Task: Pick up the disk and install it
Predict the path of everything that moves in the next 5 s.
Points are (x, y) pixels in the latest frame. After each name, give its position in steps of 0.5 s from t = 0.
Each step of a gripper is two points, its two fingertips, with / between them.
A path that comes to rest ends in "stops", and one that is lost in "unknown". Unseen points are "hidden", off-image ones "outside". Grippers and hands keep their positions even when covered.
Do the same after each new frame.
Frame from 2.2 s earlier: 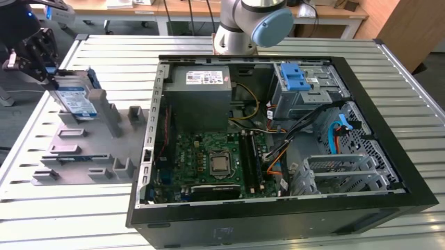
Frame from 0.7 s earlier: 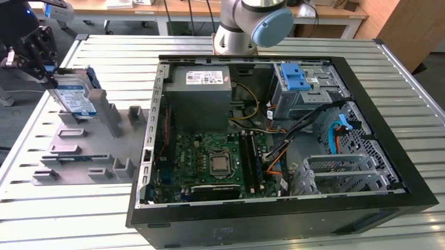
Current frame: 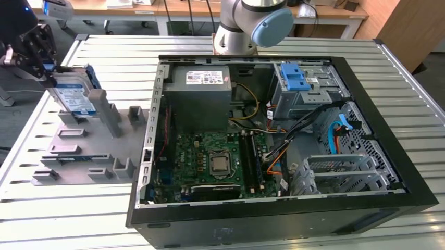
hard disk in blue caddy: (76, 92) (75, 92) (75, 91) (74, 90) (74, 89) (73, 88) (73, 87) (72, 86) stops
gripper: (58, 81)/(53, 89) (57, 80)/(52, 89) (57, 79)/(51, 88) (56, 78)/(51, 86) (55, 77)/(50, 85) (54, 76)/(49, 84) (53, 75)/(48, 83) stops

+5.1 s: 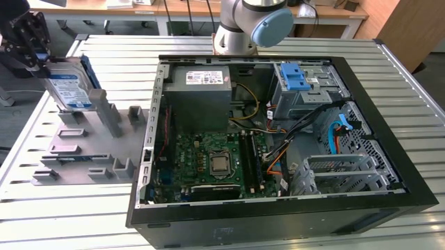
gripper: (51, 72)/(46, 80) (51, 71)/(45, 79) (50, 70)/(45, 79) (50, 69)/(44, 78) (49, 69)/(44, 77) (49, 68)/(43, 76) (48, 67)/(43, 75) (48, 66)/(42, 75) stops

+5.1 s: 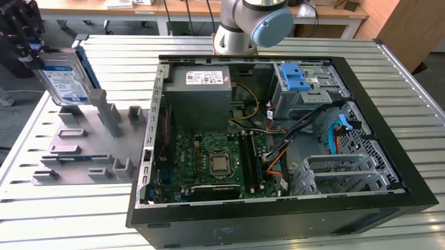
hard disk in blue caddy: (66, 76) (66, 75) (65, 74) (65, 73) (64, 72) (64, 71) (63, 70) (62, 69) stops
gripper: (46, 63)/(40, 72) (45, 62)/(39, 70) (44, 61)/(38, 69) (43, 60)/(37, 68) (43, 59)/(37, 67) (42, 58)/(36, 66) (41, 57)/(35, 65) (40, 55)/(34, 64) (40, 54)/(33, 63) stops

